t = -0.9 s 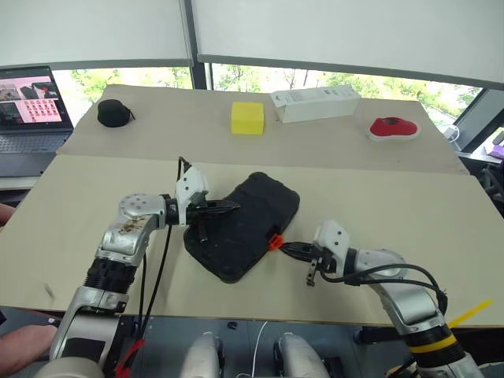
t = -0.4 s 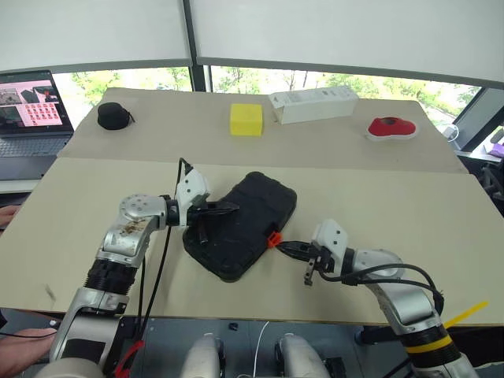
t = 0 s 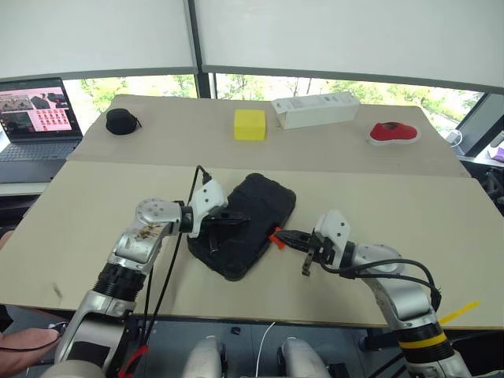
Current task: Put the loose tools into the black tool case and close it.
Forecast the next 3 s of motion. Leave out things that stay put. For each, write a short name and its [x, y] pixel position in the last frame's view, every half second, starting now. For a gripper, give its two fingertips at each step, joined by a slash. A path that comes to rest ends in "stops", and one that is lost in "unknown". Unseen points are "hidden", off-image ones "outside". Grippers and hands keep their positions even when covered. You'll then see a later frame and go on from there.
black tool case: [242, 226] [242, 227] [242, 227] [238, 227] [237, 227] [234, 229] [231, 230]
orange case latch: [276, 238] [276, 236] [276, 239] [270, 235] [269, 235] [265, 236] [264, 237]
left gripper: [250, 218]/[250, 220] [252, 221]/[252, 224] [253, 221]/[253, 224] [251, 223]/[251, 225] [251, 223]/[251, 225] [234, 217]/[239, 229] [184, 212]/[200, 235]
right gripper: [275, 232]/[275, 235] [280, 236]/[280, 239] [279, 239]/[279, 242] [272, 238]/[272, 240] [272, 239]/[272, 242] [283, 235]/[279, 244] [317, 228]/[306, 249]

